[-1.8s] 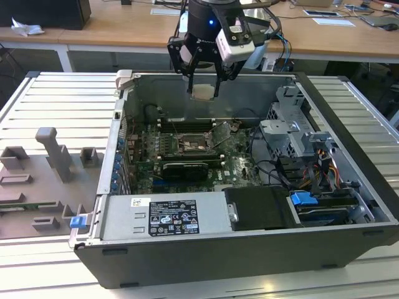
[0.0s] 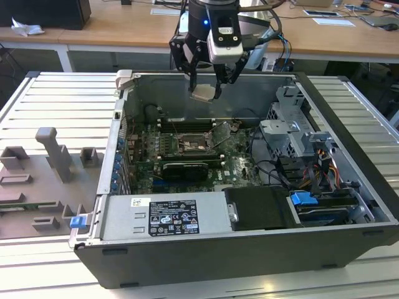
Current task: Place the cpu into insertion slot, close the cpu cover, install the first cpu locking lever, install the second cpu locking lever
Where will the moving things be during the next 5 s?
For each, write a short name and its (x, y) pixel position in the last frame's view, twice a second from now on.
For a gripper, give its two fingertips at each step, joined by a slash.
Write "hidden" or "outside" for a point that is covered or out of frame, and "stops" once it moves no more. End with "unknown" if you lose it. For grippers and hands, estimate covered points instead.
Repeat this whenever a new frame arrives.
silver square CPU: (203, 93) (204, 93) (204, 94) (204, 94) (204, 94) (204, 95) (205, 96) (205, 97) (205, 98) (205, 100) (205, 102)
gripper: (216, 99)/(195, 93) (216, 100)/(196, 93) (216, 100)/(196, 93) (216, 101)/(197, 93) (216, 101)/(198, 93) (217, 102)/(199, 93) (217, 104)/(200, 93) (216, 105)/(202, 94) (216, 107)/(203, 95) (216, 109)/(203, 97) (215, 111)/(203, 99)

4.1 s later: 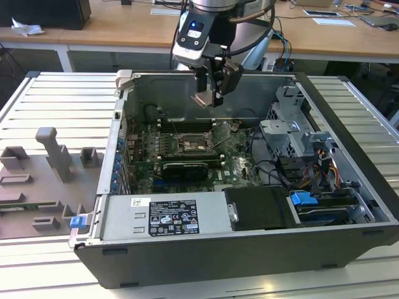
silver square CPU: (205, 98) (205, 100) (205, 102) (204, 105) (204, 106) (204, 108) (204, 110) (204, 111) stops
gripper: (216, 108)/(203, 96) (216, 110)/(203, 98) (215, 112)/(203, 100) (215, 114)/(203, 102) (215, 116)/(203, 105) (215, 119)/(203, 107) (214, 120)/(203, 108) (214, 121)/(203, 108) stops

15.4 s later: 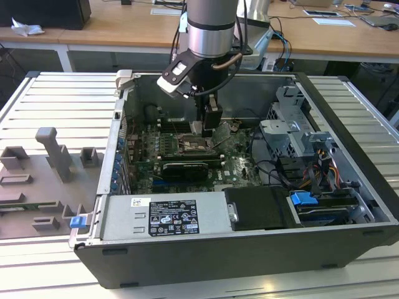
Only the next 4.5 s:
silver square CPU: (200, 128) (200, 128) (199, 129) (199, 130) (199, 131) (199, 133) (199, 135) stops
gripper: (206, 138)/(202, 124) (206, 138)/(202, 125) (206, 139)/(202, 126) (205, 140)/(202, 126) (205, 141)/(202, 127) (205, 143)/(201, 130) (204, 145)/(201, 132) stops

